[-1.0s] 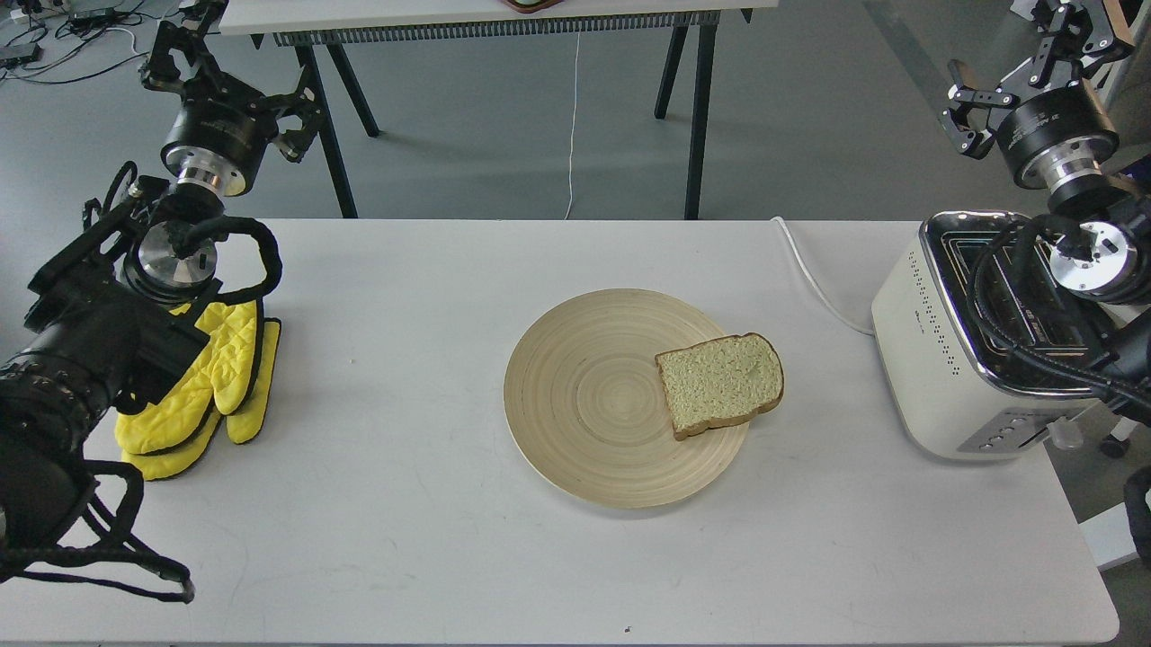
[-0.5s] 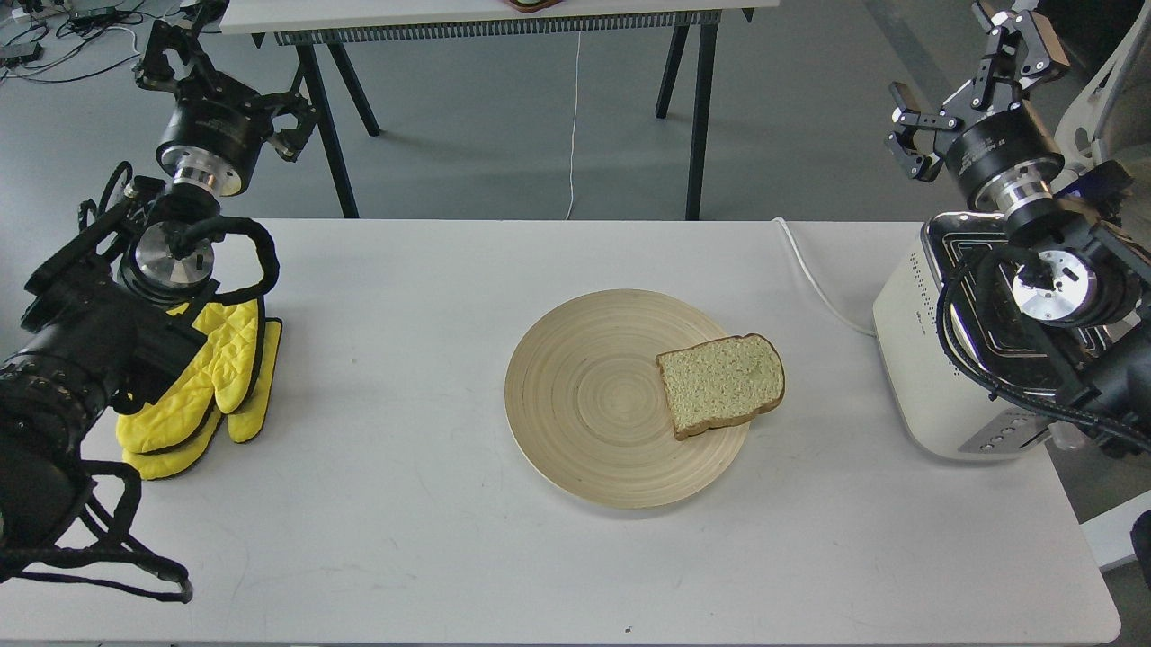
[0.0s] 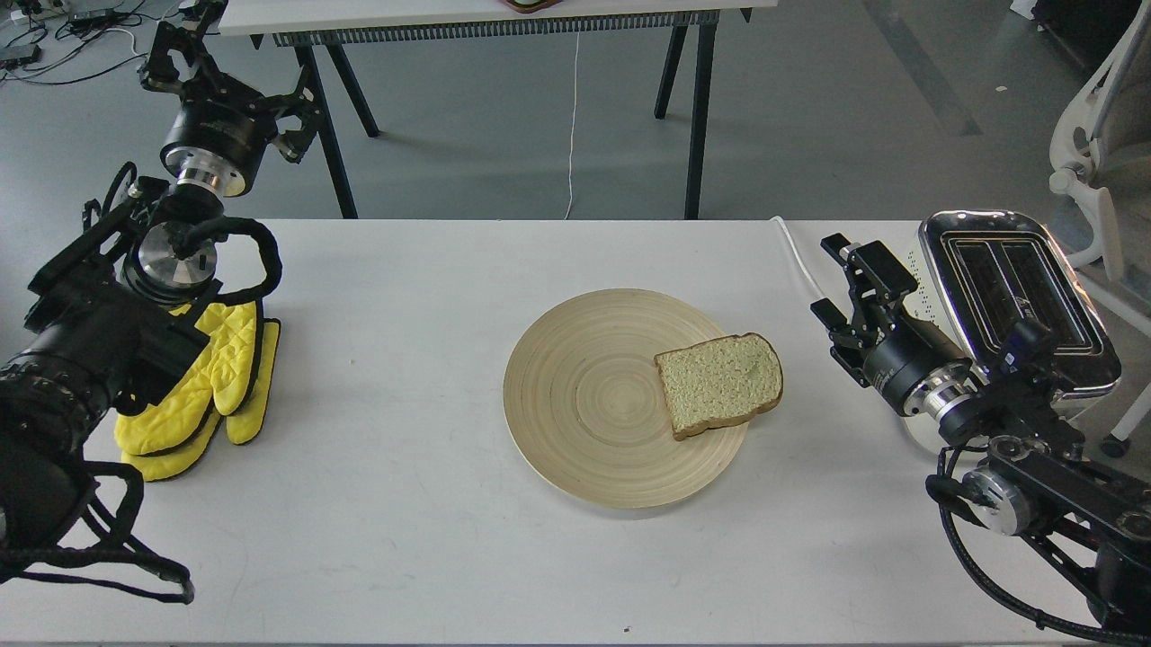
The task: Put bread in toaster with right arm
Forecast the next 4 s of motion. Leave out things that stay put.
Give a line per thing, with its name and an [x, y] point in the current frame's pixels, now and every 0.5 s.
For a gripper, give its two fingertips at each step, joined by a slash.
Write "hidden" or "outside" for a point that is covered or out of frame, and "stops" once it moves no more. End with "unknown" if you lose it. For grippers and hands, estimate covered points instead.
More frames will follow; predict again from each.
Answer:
slice of bread: [719, 383] [719, 383] [712, 383] [722, 370] [831, 268] [1057, 190] [1050, 248] [1009, 273] [984, 288]
robot's right gripper: [836, 236]/[824, 294] [789, 342]/[802, 382] [755, 350]/[763, 366] [756, 364]/[757, 367] [902, 232]/[903, 235] [1137, 149]/[1141, 150] [1118, 207]/[1123, 208] [1032, 235]/[1076, 247] [1112, 20]/[1105, 93]

